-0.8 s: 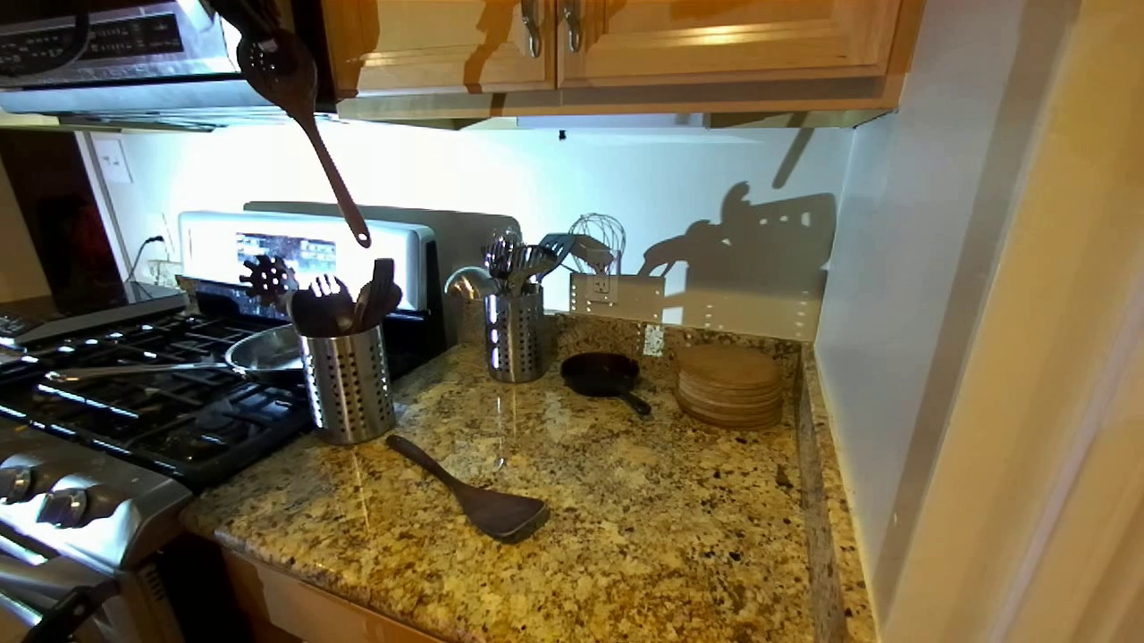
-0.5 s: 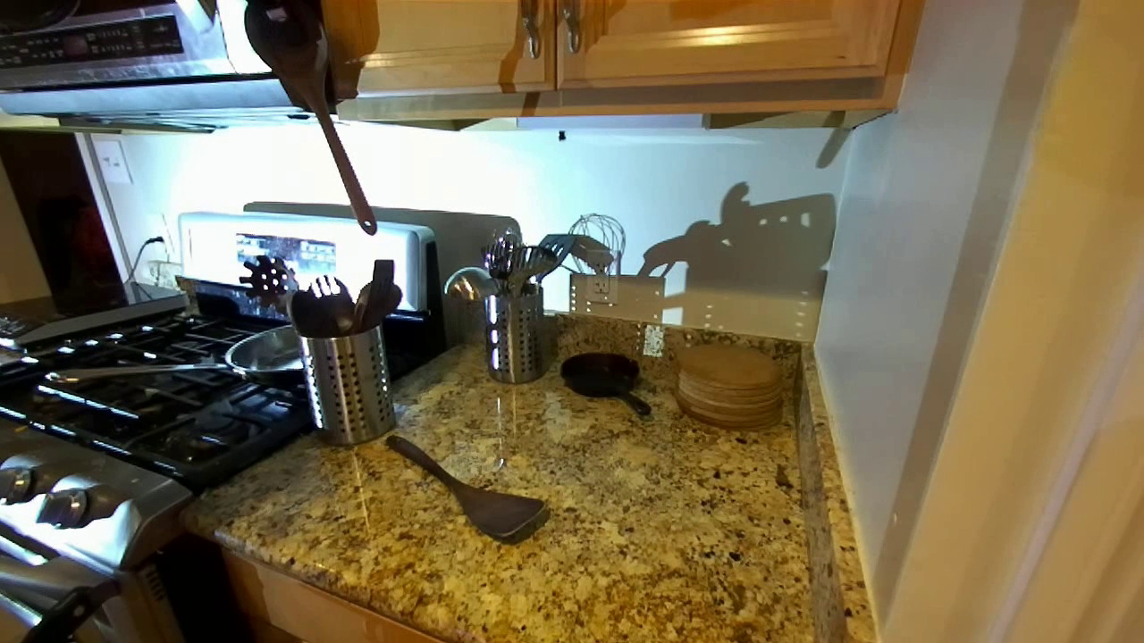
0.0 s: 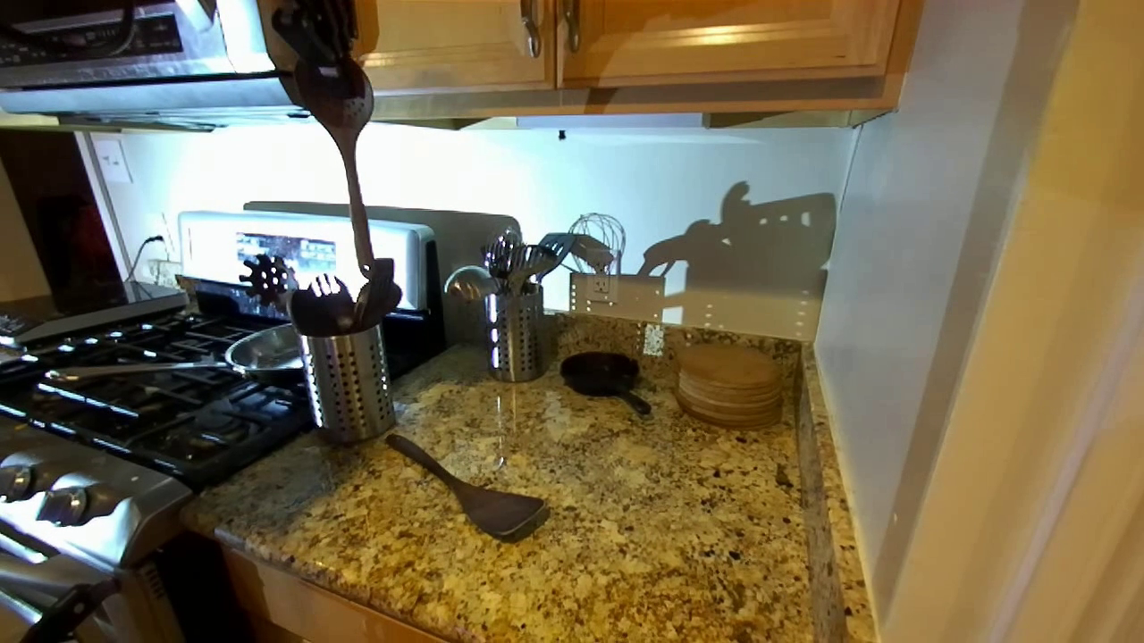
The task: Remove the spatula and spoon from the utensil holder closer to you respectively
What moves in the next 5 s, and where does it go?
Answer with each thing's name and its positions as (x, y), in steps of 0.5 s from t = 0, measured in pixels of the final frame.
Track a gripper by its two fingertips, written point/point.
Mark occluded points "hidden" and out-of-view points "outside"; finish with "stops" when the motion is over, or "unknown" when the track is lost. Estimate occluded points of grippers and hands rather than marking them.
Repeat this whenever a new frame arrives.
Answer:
slotted wooden spoon: (345, 152) (348, 165) (361, 172) (395, 192) (440, 249) (463, 299) (471, 321) (474, 333) (488, 364) (502, 398) (509, 413)
gripper: (349, 93)/(353, 87) (353, 112)/(357, 106) (356, 112)/(360, 107) (405, 128)/(410, 122) (464, 199)/(471, 194) (492, 270)/(500, 266) (494, 285)/(502, 281) (498, 299)/(506, 296) (519, 348)/(528, 346) (535, 390)/(544, 389) (544, 414)/(552, 413)

